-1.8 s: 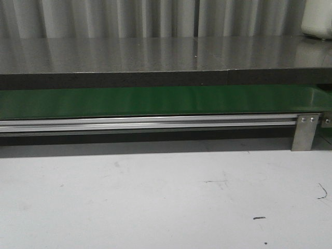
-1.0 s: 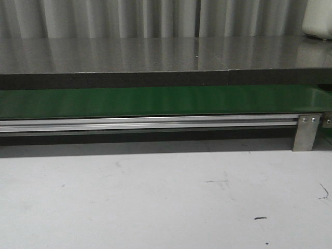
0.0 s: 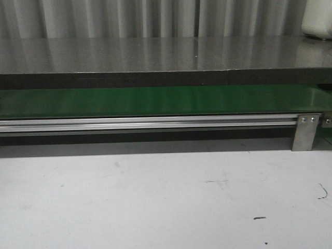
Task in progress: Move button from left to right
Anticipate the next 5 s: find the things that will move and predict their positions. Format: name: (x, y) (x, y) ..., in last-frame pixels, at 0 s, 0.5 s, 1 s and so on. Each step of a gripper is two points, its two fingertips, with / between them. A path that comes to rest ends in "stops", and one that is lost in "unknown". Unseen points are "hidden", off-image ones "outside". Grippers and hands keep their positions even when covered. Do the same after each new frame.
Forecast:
black push button with orange cap: hidden hidden hidden (29, 96) (54, 96) (77, 95) (101, 94) (124, 94) (149, 93) (172, 93) (195, 92)

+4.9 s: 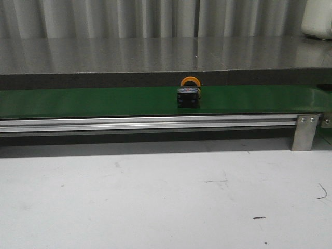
black push button with orange cap: (189, 92) (212, 92) (235, 91) (254, 90) (267, 89) hidden hidden hidden hidden hidden hidden
right gripper: outside outside outside (276, 61)/(319, 62) (264, 84)/(294, 84) outside outside outside outside outside outside

